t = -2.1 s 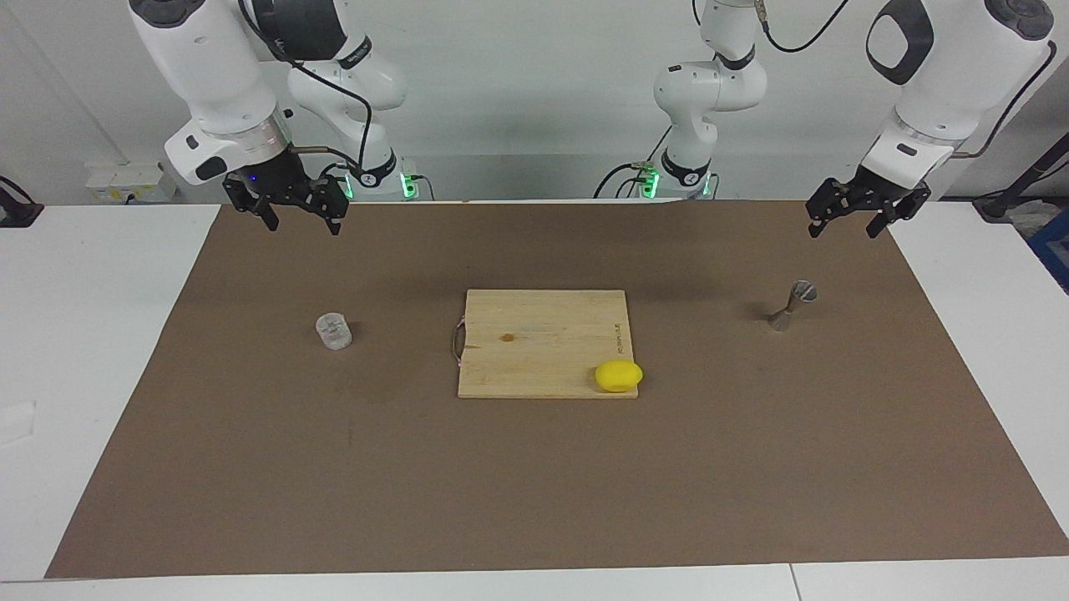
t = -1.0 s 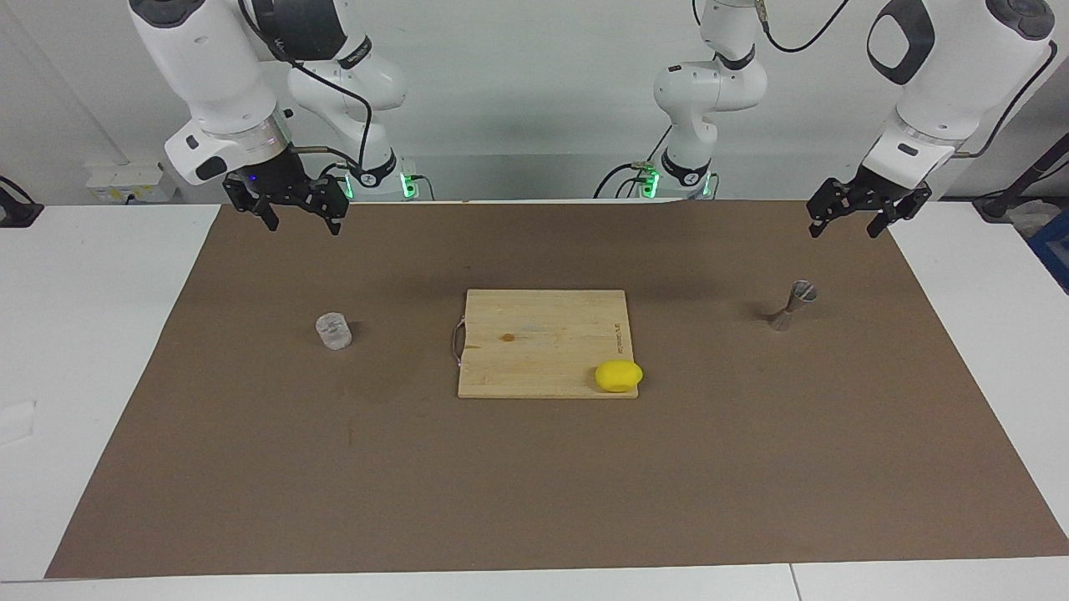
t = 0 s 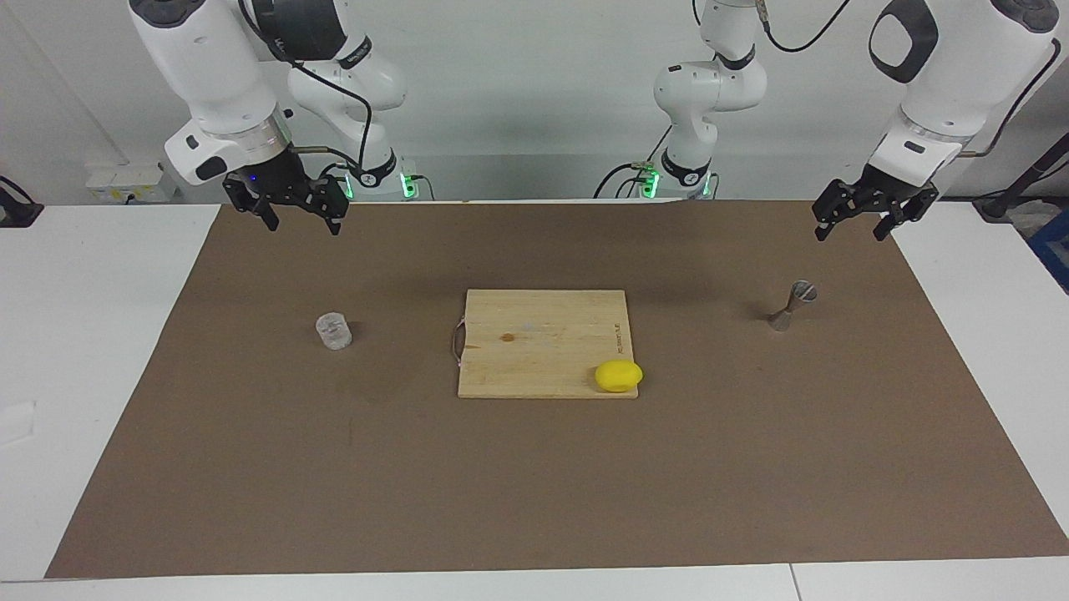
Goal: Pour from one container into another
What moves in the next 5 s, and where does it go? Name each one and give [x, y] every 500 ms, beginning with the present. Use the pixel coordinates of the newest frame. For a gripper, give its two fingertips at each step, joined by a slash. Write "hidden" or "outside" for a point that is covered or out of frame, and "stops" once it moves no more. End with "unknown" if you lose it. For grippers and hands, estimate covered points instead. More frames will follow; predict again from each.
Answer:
robot's left gripper: [823, 236]/[878, 235] [807, 231]/[862, 233] [803, 217]/[854, 226] [832, 233]/[869, 260] [861, 262]/[883, 301] [846, 263]/[860, 308] [805, 265]/[818, 307] [803, 274]/[824, 314] [790, 271]/[810, 310] [788, 273]/[804, 306] [788, 280]/[798, 301]

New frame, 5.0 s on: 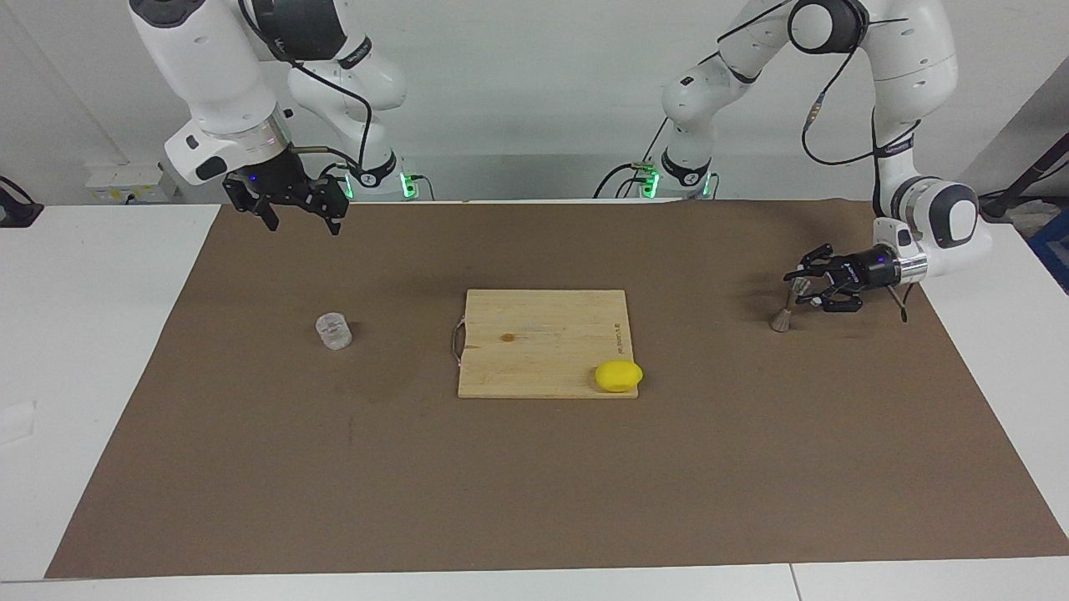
metal jigger: [790, 305] [781, 305] [736, 302] [663, 304] [590, 314] [553, 319] [521, 323] stops
robot's left gripper: [787, 280]/[798, 301] [780, 279]/[790, 300] [737, 275]/[742, 298] [665, 275]/[667, 299] [579, 288]/[584, 314] [519, 297]/[527, 321] [506, 299]/[515, 322] [503, 300]/[512, 323] [515, 298]/[534, 338] [552, 296]/[570, 335] [606, 285]/[621, 324]

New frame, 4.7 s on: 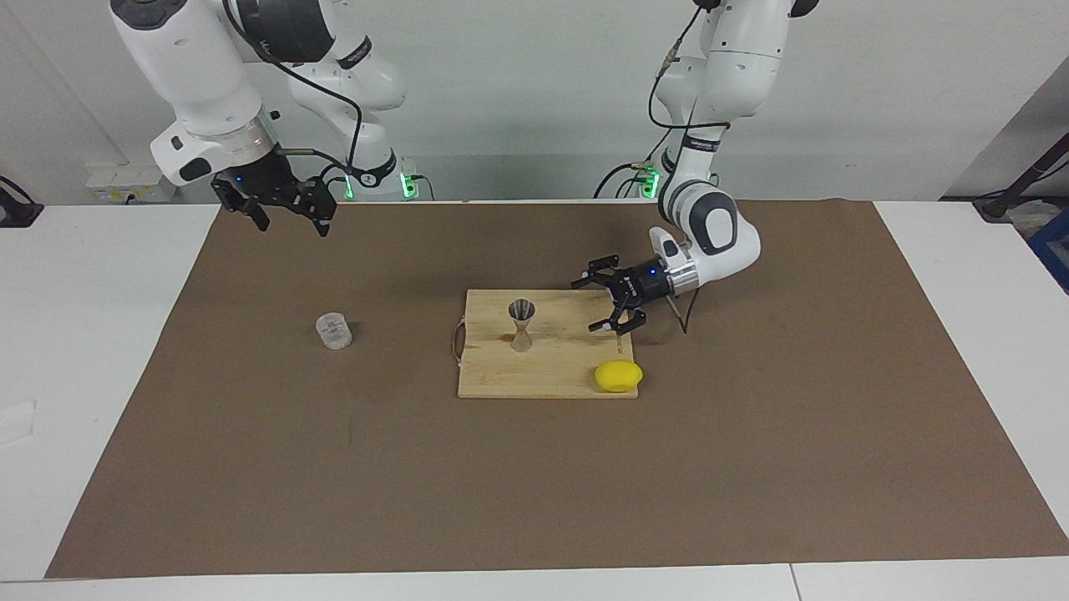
robot's left gripper: [574, 290]/[591, 329] [645, 277]/[656, 315] [742, 254]/[746, 289] [810, 239]/[813, 281] [816, 197]/[835, 244] [768, 174]/[804, 215] [789, 188]/[837, 218] [791, 202]/[841, 209] [778, 203]/[829, 211] [805, 205]/[854, 208] [832, 204]/[882, 201]
robot's right gripper: [268, 226]/[324, 231] [270, 224]/[317, 242] [280, 245]/[298, 279] [290, 284]/[290, 325] [295, 311]/[287, 353] [308, 314]/[299, 353] [324, 313]/[315, 350] [333, 313]/[324, 349] [337, 317]/[326, 351] [343, 325]/[335, 348] [346, 326]/[340, 347]

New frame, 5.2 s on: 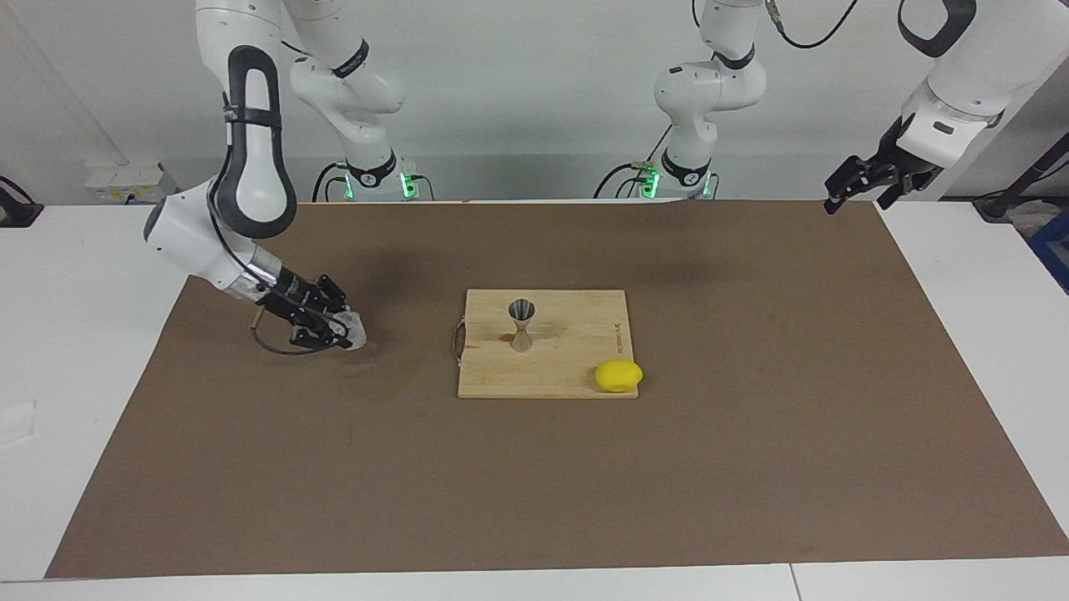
small clear cup: [347, 331] [386, 322] [447, 311] [491, 309] stops
robot's left gripper: [833, 209]/[882, 204] [831, 212]/[879, 206] [829, 227]/[878, 220] stops
robot's right gripper: [358, 324]/[351, 345] [395, 316]/[389, 338] [450, 306]/[445, 328] [490, 304]/[488, 326] [494, 305]/[496, 326] [495, 303]/[501, 323] [488, 306]/[495, 325] [487, 306]/[495, 324] [488, 305]/[496, 324] [496, 301]/[503, 320] [497, 301]/[502, 321]

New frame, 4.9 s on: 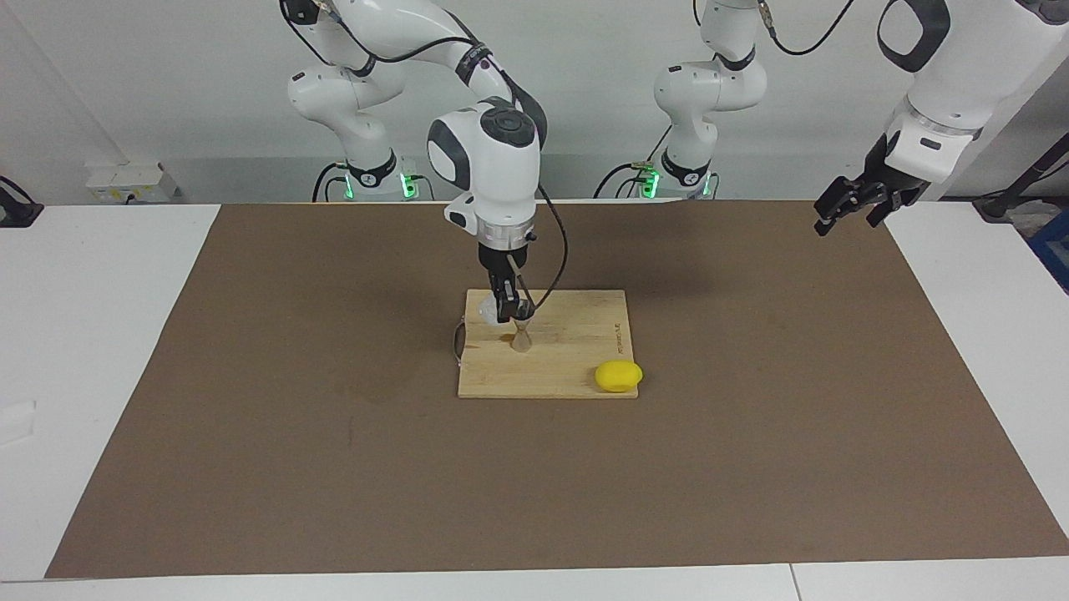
small clear cup: [494, 311] [474, 317] [447, 325] [375, 331] [328, 335] [311, 337] stops
robot's right gripper: [498, 300]/[503, 320] [481, 307]/[484, 329] [450, 317]/[450, 341] [380, 325]/[378, 348] [332, 329]/[329, 349] [318, 330]/[316, 350] [314, 317]/[311, 353] [341, 305]/[354, 336] [339, 305]/[381, 316] [327, 294]/[378, 298] [289, 249]/[348, 254]

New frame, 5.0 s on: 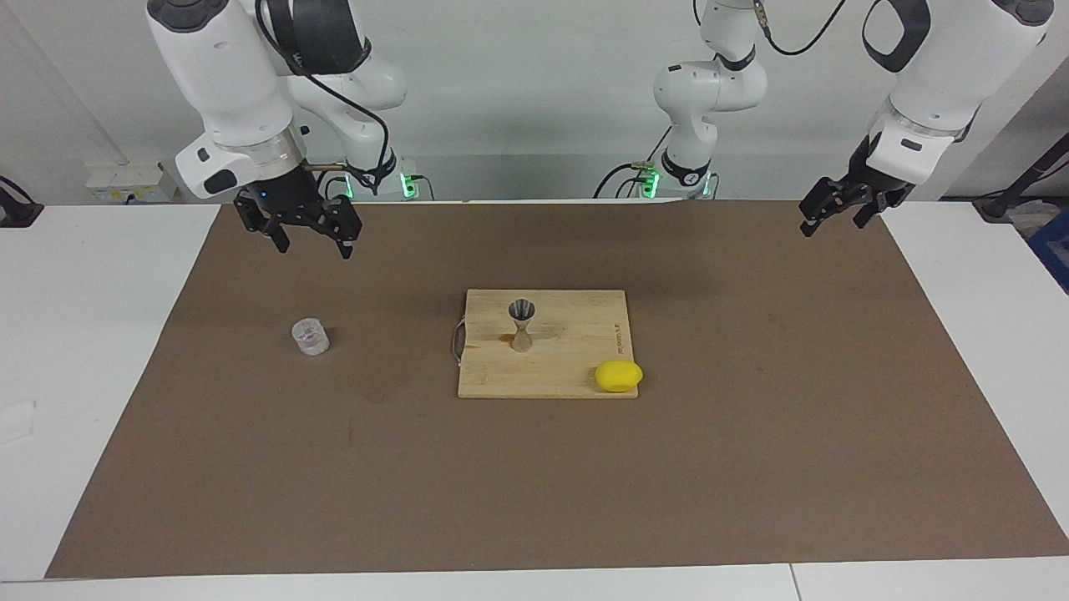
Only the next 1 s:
robot's right gripper: [288, 248]/[347, 253] [285, 226]/[343, 232] [291, 221]/[348, 227]

